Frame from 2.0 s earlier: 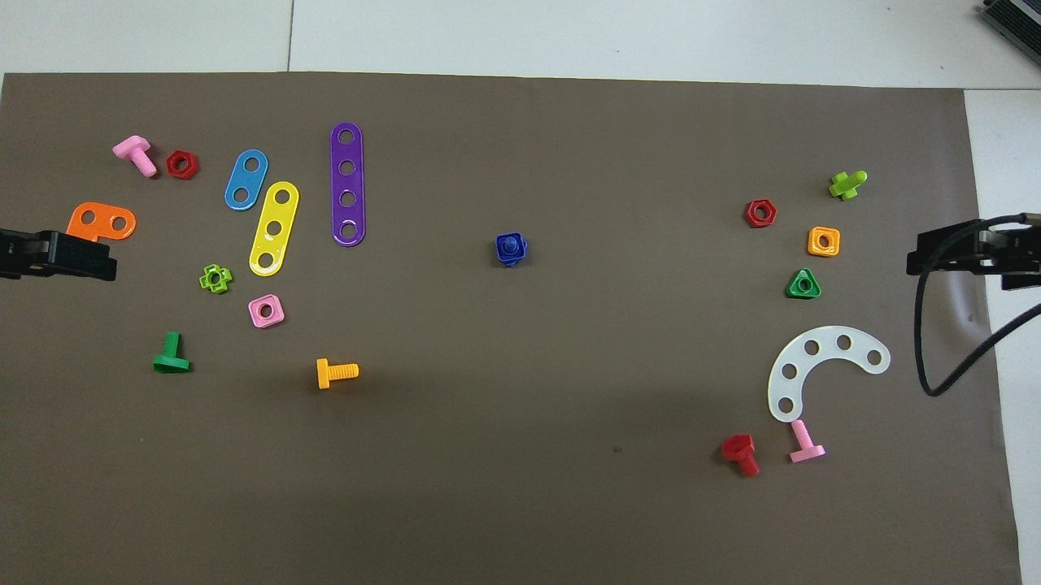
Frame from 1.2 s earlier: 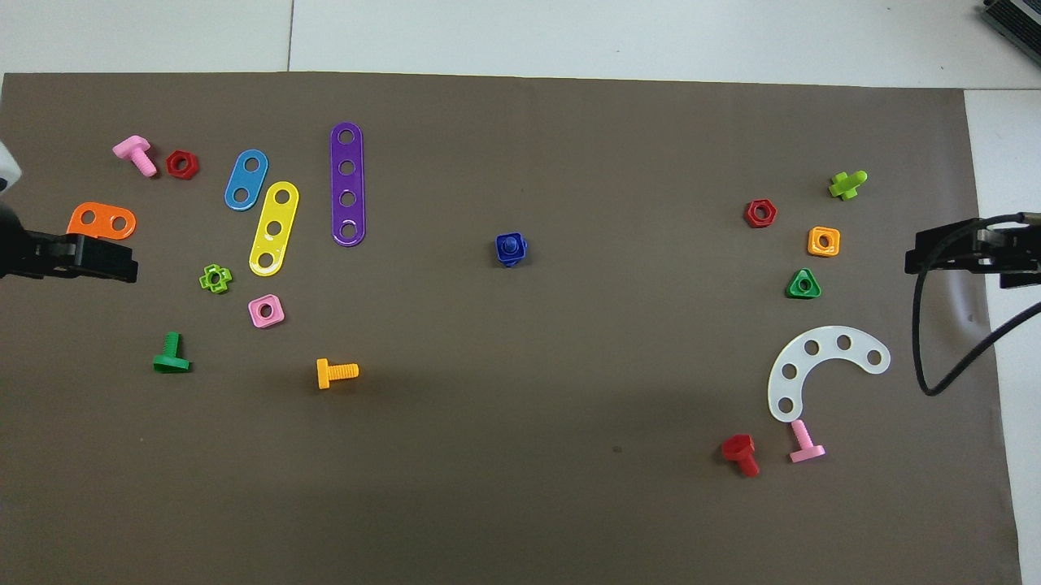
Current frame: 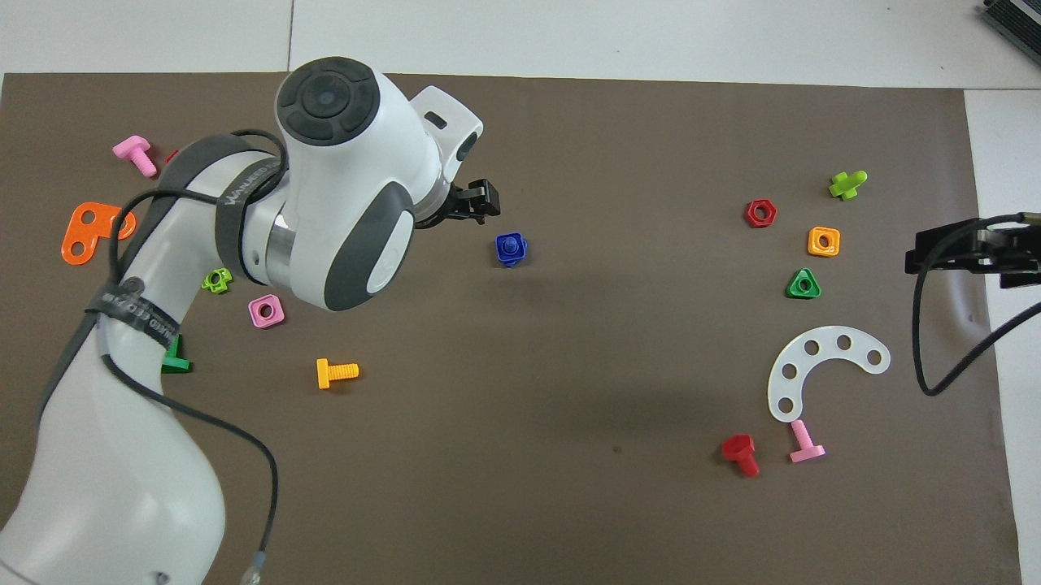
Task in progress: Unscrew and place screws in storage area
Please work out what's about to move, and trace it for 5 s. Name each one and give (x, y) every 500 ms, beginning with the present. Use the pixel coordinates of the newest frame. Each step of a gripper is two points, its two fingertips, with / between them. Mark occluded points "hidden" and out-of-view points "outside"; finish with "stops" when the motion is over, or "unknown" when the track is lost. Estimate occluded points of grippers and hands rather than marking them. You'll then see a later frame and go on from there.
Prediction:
robot's left gripper: (480, 213)/(415, 222) (532, 214)/(474, 219) (537, 230)/(483, 231) (533, 234)/(485, 235) (528, 242)/(485, 243) (527, 243)/(487, 244) (525, 245)/(489, 246) (522, 245)/(492, 246) (521, 245)/(493, 246) (518, 250)/(490, 250) (515, 251)/(487, 252)

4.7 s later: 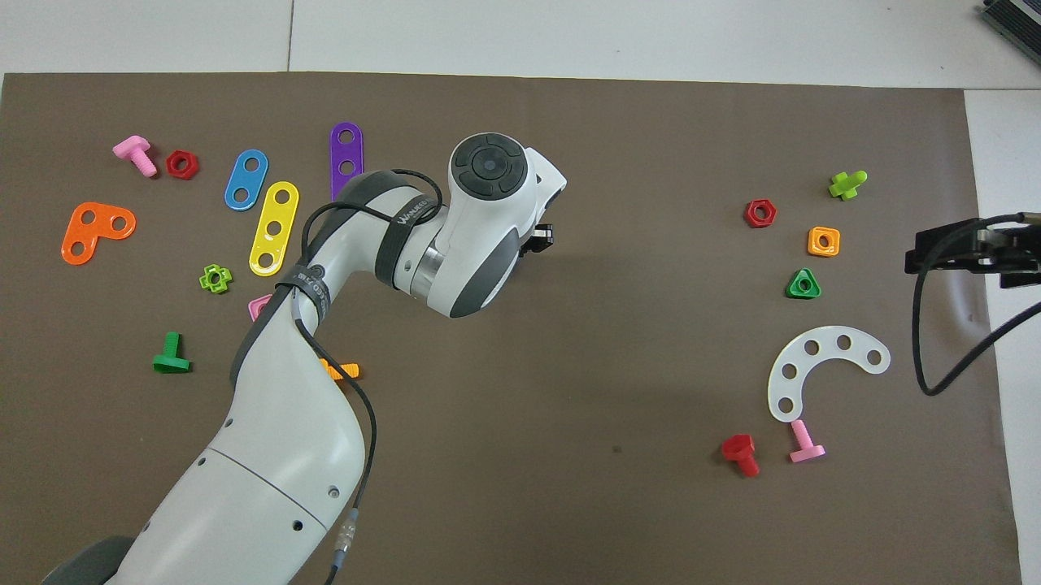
blue square nut: hidden hidden (413, 197) (355, 220) (322, 250) (326, 270) stops
robot's left gripper: (518, 248)/(490, 248) (505, 238)/(476, 240) (445, 196)/(414, 199) (349, 207)/(318, 205) (333, 256)/(304, 251) (331, 260)/(274, 250) (218, 252)/(151, 244) (138, 263)/(58, 258) (109, 271)/(19, 271) (117, 273)/(28, 274) (125, 275)/(38, 276)
robot's right gripper: (1004, 276)/(913, 262) (1004, 276)/(913, 262) (1004, 276)/(913, 262) (1004, 276)/(913, 262) (1004, 276)/(913, 262) (1004, 276)/(913, 262) (1007, 276)/(916, 262) (1006, 279)/(916, 265) (796, 260)/(719, 252) (570, 261)/(509, 251) (535, 242)/(483, 236)

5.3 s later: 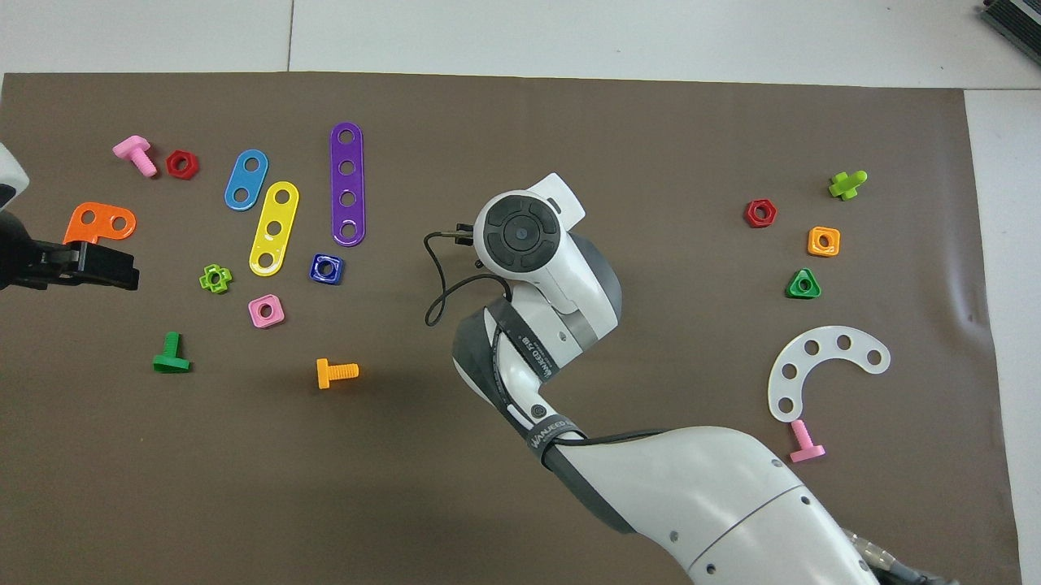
blue screw: hidden hidden hidden hidden hidden hidden (727, 234) (752, 276) (752, 294) stops
robot's right gripper: (527, 243)/(486, 238) (513, 251)/(479, 249) (510, 248)/(481, 247) (509, 242)/(485, 241) (502, 241)/(491, 240) (535, 213)/(523, 212) (717, 199)/(703, 199) (769, 263)/(757, 263) (768, 282)/(753, 282) (814, 250)/(752, 248) (1005, 267)/(914, 253)

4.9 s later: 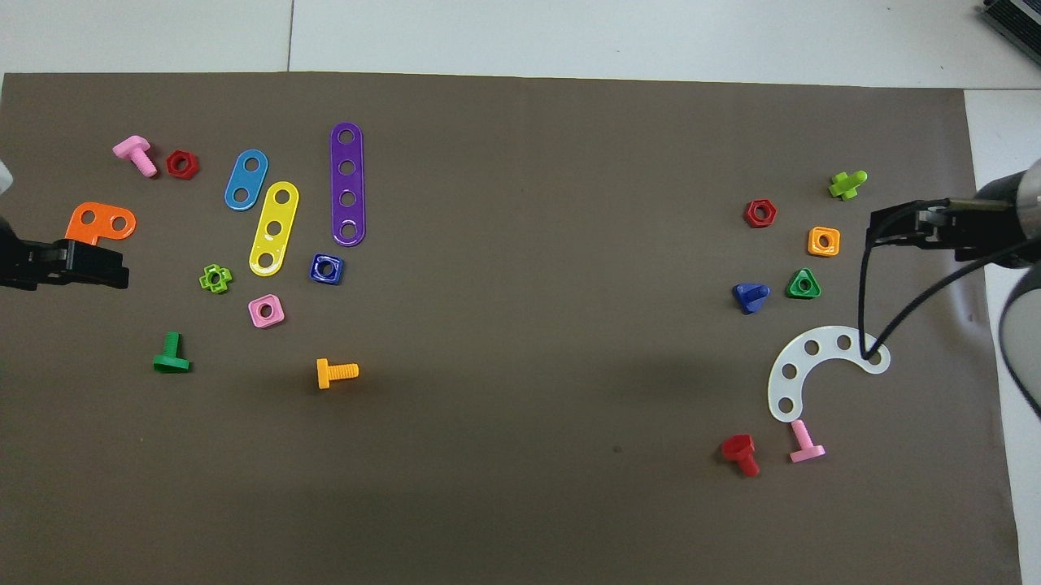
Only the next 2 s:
robot's right gripper: (960, 250)/(875, 239) outside/(958, 278) (1031, 305)/(938, 287) stops

